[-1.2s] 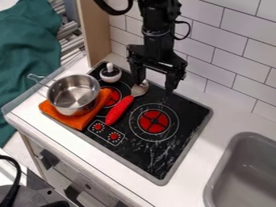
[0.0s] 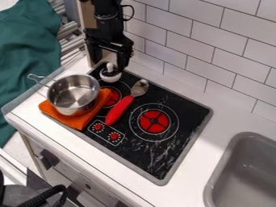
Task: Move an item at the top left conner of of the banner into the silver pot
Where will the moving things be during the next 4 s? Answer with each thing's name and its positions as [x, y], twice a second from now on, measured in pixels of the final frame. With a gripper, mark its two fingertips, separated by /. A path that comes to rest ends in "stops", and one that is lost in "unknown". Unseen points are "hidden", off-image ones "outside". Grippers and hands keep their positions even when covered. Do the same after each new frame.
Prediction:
white toy mushroom: [110, 73] [110, 75] [110, 76] [107, 71] [103, 61] [71, 92] [74, 81] [75, 84] [74, 93]
black robot gripper: [96, 63]/[121, 71] [97, 69]/[122, 76] [98, 75]/[122, 81] [96, 72]/[120, 78] [92, 62]/[117, 69] [58, 90]/[87, 100] [61, 80]/[89, 90] [64, 75]/[91, 84] [83, 69]/[110, 78]

